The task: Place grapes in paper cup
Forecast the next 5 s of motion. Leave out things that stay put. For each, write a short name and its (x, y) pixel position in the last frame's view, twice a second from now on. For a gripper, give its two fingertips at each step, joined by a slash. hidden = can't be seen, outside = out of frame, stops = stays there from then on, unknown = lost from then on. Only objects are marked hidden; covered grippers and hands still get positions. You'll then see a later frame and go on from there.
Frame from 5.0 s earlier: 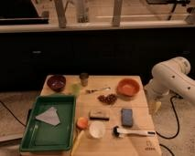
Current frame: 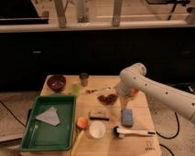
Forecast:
bunch of red grapes: (108, 99) (108, 100) (108, 100) (109, 100) (109, 101) (109, 101) (109, 102) (110, 102) stops
robot's right gripper: (122, 108)/(115, 90) (120, 108)/(113, 91) (118, 109)/(110, 92) (117, 110)/(109, 93) (117, 111)/(108, 95) (116, 112)/(108, 96) (116, 112)/(107, 97) (116, 113)/(107, 97) (116, 112)/(107, 98) (114, 111)/(109, 101) (114, 105)/(113, 104)

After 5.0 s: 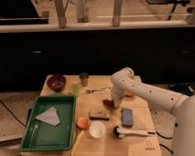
bunch of red grapes: (110, 103) (109, 105) (108, 106) (108, 108) (107, 109) (106, 111) (105, 112) (104, 114) (103, 115) (102, 117) (102, 117)
robot's right gripper: (114, 105)/(113, 104) (116, 102)/(115, 101) (116, 102)/(115, 101) (115, 102)/(114, 101) (114, 103)/(113, 102) (113, 105)/(112, 104) (112, 107)/(110, 106) (111, 110)/(109, 109) (110, 113)/(108, 112) (109, 114)/(107, 113) (108, 115)/(106, 114)

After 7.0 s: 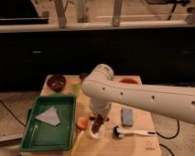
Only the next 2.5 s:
bunch of red grapes: (98, 124) (97, 127) (96, 128) (96, 128) hidden hidden
robot's right gripper: (101, 120)/(99, 120) (100, 124)/(98, 123) (99, 125)/(97, 125) (103, 126)/(93, 125) (110, 127)/(86, 124) (111, 127)/(86, 124)

